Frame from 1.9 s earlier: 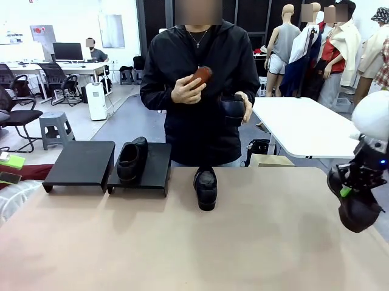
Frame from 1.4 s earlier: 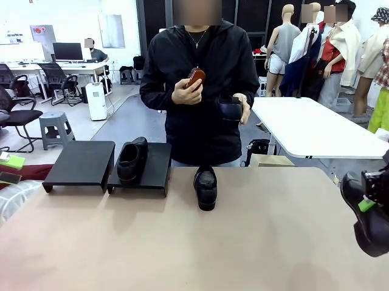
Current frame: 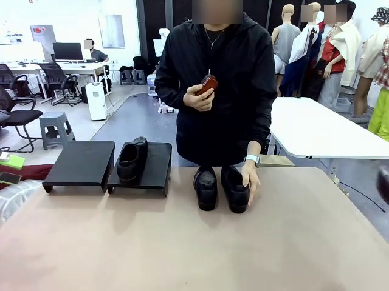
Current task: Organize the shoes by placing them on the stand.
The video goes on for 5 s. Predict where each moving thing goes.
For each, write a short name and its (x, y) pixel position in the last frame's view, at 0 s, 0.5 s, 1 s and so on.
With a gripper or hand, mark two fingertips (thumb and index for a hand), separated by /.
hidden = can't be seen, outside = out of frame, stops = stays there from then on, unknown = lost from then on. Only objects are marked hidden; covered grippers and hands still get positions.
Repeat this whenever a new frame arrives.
black leather shoe: (388, 193) (334, 197) (258, 211) (212, 223) (181, 232) (174, 236) stops
brown shoe brush: (207, 87) (202, 110) (192, 147) hidden hidden hidden hidden hidden hidden hidden hidden
hand on the left: (202, 86)/(213, 89) (199, 107)/(208, 112) (190, 147)/(192, 153) outside outside outside outside outside outside (196, 167)/(194, 174) (205, 160)/(206, 168)
hand on the right: (245, 185)/(250, 204) (243, 167)/(241, 176) (245, 142)/(242, 150) outside outside outside outside (234, 168)/(238, 175) (233, 168)/(236, 176) (220, 164)/(221, 173) (206, 159)/(203, 166)
robot's right gripper: outside (378, 196)/(376, 196) (245, 210)/(244, 210) (191, 216)/(190, 216) (173, 225)/(172, 225) (175, 228)/(162, 225) (209, 205)/(185, 197) (341, 188)/(319, 177) outside stops

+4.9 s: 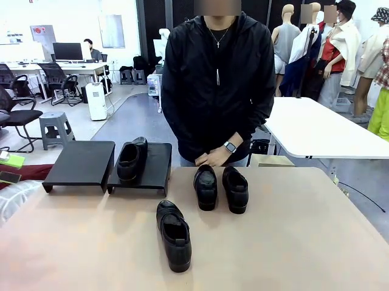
black leather shoe: (174, 236) (174, 236) (174, 236) (174, 236) (174, 236) (174, 236) (174, 236) (174, 236) (174, 236) (174, 235) (159, 223)
hand on the left: (207, 159)/(208, 167) (195, 163)/(194, 171) (182, 167)/(180, 174) (179, 169)/(176, 176) (185, 170)/(182, 177) (186, 171)/(183, 178) (187, 171)/(184, 178) (187, 171)/(184, 178) (185, 171)/(182, 178) stops
hand on the right: (202, 158)/(198, 165) (223, 162)/(221, 170) (243, 167)/(244, 174) (252, 169)/(255, 177) (250, 170)/(253, 177) (251, 171)/(254, 178) (251, 171)/(254, 178) (251, 170)/(254, 177) (249, 170)/(252, 177) stops
robot's left gripper: (22, 164)/(19, 178) (22, 164)/(19, 178) (88, 179)/(63, 185) (160, 227)/(127, 227) (163, 226)/(130, 228) (180, 218)/(149, 231) (174, 226)/(145, 237) (173, 227)/(151, 236) (165, 233)/(156, 236) (163, 234)/(161, 235) (149, 224)/(147, 224)

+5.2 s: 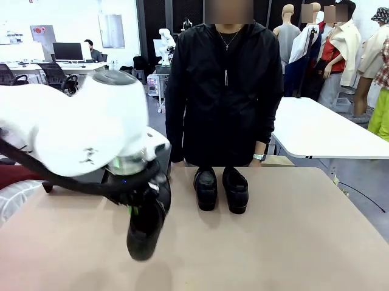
black leather shoe: (149, 216) (143, 188) (144, 170) (148, 146) (154, 147) (154, 158) stops
hand on the right: (248, 170)/(250, 178) (250, 170)/(252, 178) (248, 170)/(251, 177) (244, 168)/(246, 176) (241, 167)/(243, 175) (241, 167)/(244, 175) stops
robot's left gripper: (137, 210)/(135, 210) (128, 179)/(126, 179) (129, 177)/(128, 177) (141, 141)/(140, 141) (146, 145)/(145, 145) (147, 154)/(145, 154) (151, 154)/(143, 154) (155, 149)/(135, 148) (147, 169)/(119, 168) (88, 191)/(74, 199) (58, 193)/(45, 208)

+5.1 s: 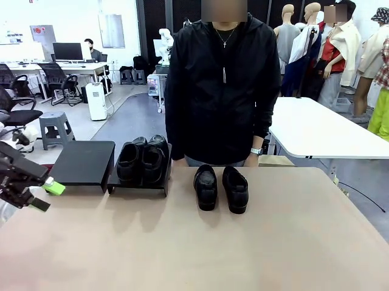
robot's right gripper: outside outside outside (323, 165)/(300, 164) (249, 157)/(226, 163) (248, 156)/(224, 162) (220, 164)/(196, 161) (223, 180)/(200, 175) (225, 183)/(201, 178) (220, 184)/(207, 182) (214, 185)/(214, 185)

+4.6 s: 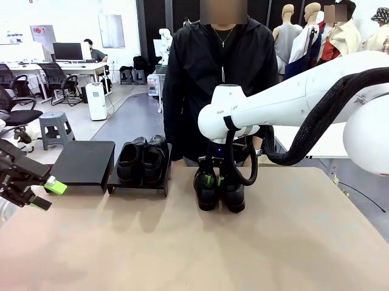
black leather shoe: (205, 188) (206, 187) (206, 185) (204, 196) (206, 209) (201, 216) (156, 235) (144, 240) stops
robot's right gripper: (218, 184)/(208, 183) (214, 185)/(214, 185) (214, 184)/(214, 184) (215, 181)/(214, 181) (223, 204)/(222, 204) (213, 209)/(212, 209) (165, 237)/(164, 237) (150, 237)/(148, 236) (155, 235)/(139, 231) (236, 218)/(202, 211) (351, 204)/(330, 191)

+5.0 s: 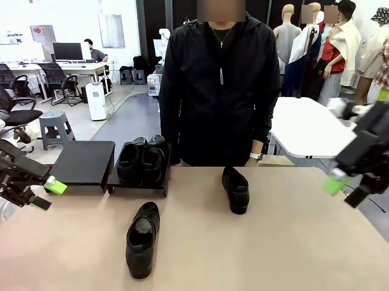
black leather shoe: (142, 241) (142, 241) (142, 241) (142, 241) (142, 241) (142, 241) (142, 241) (142, 241) (142, 241) (142, 241) (134, 244)
robot's left gripper: (63, 191)/(50, 205) (63, 191)/(50, 205) (63, 191)/(50, 205) (63, 191)/(50, 205) (74, 193)/(59, 206) (171, 221)/(138, 226) (177, 219)/(144, 224) (173, 228)/(143, 233) (172, 240)/(143, 244) (166, 242)/(150, 244) (155, 245)/(154, 245)
robot's right gripper: (351, 204)/(330, 191) (346, 191)/(329, 182) (348, 194)/(332, 185) stops

